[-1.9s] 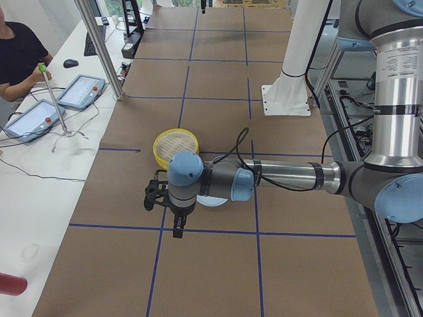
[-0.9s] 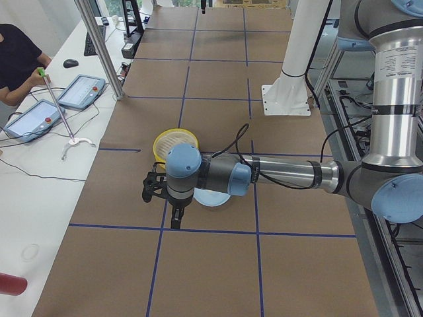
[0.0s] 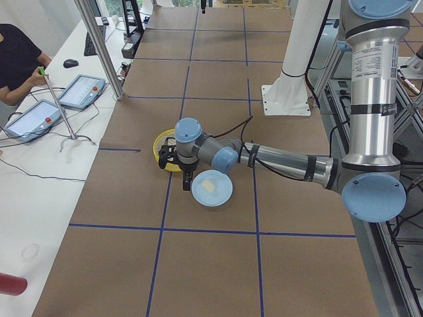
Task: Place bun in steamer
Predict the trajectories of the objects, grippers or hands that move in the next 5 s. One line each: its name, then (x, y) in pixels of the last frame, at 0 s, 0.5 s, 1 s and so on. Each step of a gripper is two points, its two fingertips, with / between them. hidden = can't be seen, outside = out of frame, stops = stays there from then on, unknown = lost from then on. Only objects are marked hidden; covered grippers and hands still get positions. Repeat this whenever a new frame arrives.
pale cream bun: (209, 186) (209, 186) (209, 186) (209, 186) (209, 186) (209, 186) (209, 186) (209, 185) (207, 182) (193, 164) (180, 146)
left black gripper: (186, 190)/(190, 175) (194, 192)/(197, 177) (199, 193)/(201, 178) (203, 193)/(205, 179) (204, 193)/(206, 180) (205, 194)/(207, 180) (206, 193)/(208, 180) (206, 191)/(208, 181) (204, 186)/(206, 178) (191, 168)/(192, 161) (178, 151)/(179, 143)

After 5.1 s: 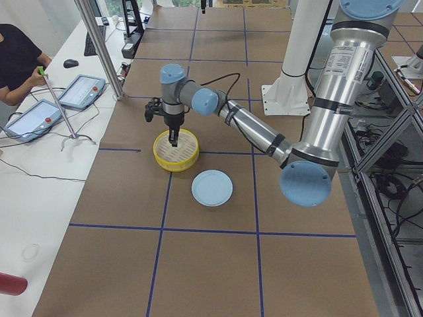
left black gripper: (174, 145)/(175, 138) (175, 142)/(174, 136) (176, 139)/(173, 133) (175, 142)/(174, 135) (173, 146)/(175, 137) (171, 152)/(175, 141) (167, 164)/(171, 152) (162, 177)/(167, 162) (161, 195)/(166, 178) (178, 240)/(183, 220) (181, 241)/(186, 220)

